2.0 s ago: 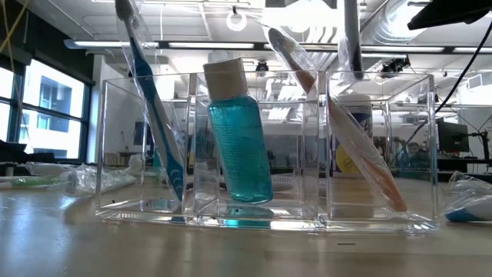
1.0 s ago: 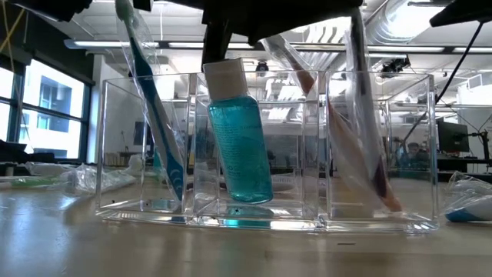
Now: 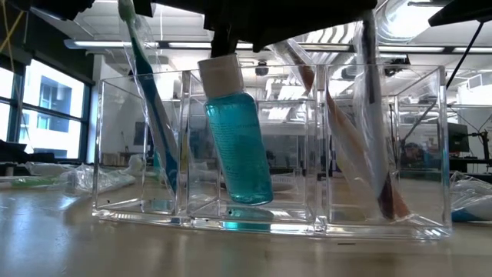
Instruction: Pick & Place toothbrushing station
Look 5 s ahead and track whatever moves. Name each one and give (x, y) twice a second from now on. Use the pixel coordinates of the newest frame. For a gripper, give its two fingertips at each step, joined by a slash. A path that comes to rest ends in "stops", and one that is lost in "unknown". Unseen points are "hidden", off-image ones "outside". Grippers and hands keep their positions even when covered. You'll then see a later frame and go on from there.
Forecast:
wrapped purple toothbrush: (375, 109) (390, 109) stops
left gripper: (367, 13)/(377, 4) (354, 32)/(386, 1) (354, 29)/(386, 0) outside outside outside outside outside outside outside outside
right gripper: (430, 25)/(429, 21) (431, 25)/(430, 21) (431, 28)/(430, 23) (464, 23)/(462, 18) outside outside outside outside outside outside outside

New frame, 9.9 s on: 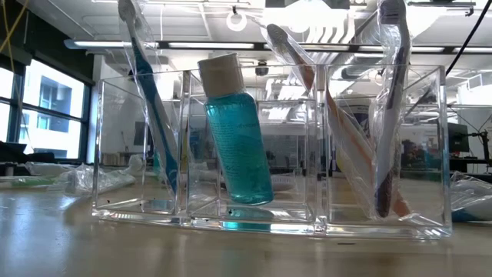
wrapped orange toothbrush: hidden hidden hidden hidden hidden hidden (158, 78) (166, 98) (161, 102) (158, 108) (160, 109)
left gripper: outside outside outside outside outside outside (174, 24)/(183, 15) (184, 48)/(194, 38) (184, 49)/(194, 38) stops

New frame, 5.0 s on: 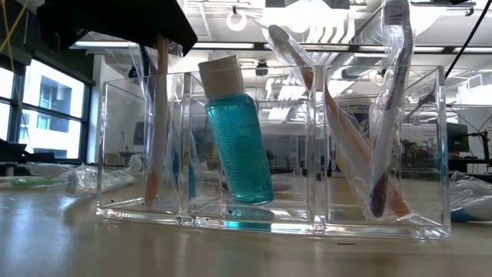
wrapped orange toothbrush: (160, 109) (160, 109) (166, 108) (171, 108) (193, 110) stops
left gripper: (184, 52)/(195, 40) (184, 52)/(195, 40) (181, 53)/(200, 35) (177, 54)/(204, 30) (195, 25)/(204, 22) outside outside outside outside outside outside
right gripper: (454, 4)/(450, 0) (454, 4)/(450, 0) (454, 4)/(450, 0) (454, 5)/(450, 1) (454, 5)/(450, 1) (454, 5)/(450, 1) (454, 5)/(451, 1) (455, 5)/(451, 1) (455, 5)/(452, 1) (463, 8)/(460, 4) (465, 10)/(462, 6)

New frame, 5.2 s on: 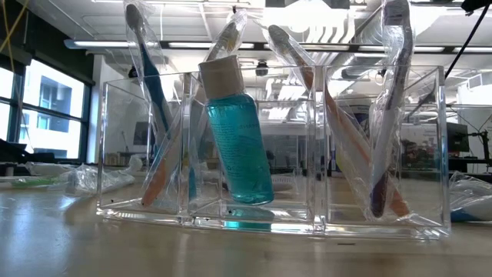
wrapped green toothbrush: (68, 181) (68, 181) (68, 181) (68, 181) (68, 181) (68, 181) (68, 181) (67, 179) (62, 164) (57, 111) (59, 43)
left gripper: outside outside (32, 57)/(40, 57) (59, 89)/(65, 89) (68, 122)/(76, 122) (80, 144)/(90, 144) (93, 165)/(103, 165) (92, 177)/(101, 176) (72, 168)/(78, 168) (56, 118)/(61, 118) (52, 50)/(59, 50)

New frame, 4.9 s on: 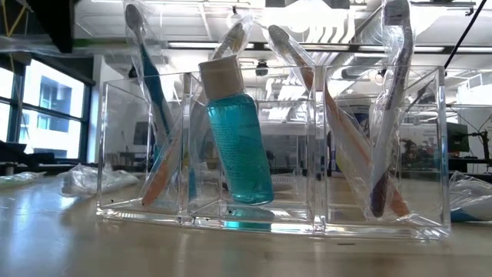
wrapped green toothbrush: (61, 46) (49, 30) hidden hidden hidden hidden hidden hidden hidden hidden hidden
left gripper: (63, 52)/(69, 52) (9, 39)/(17, 39) outside outside outside outside outside outside outside outside outside

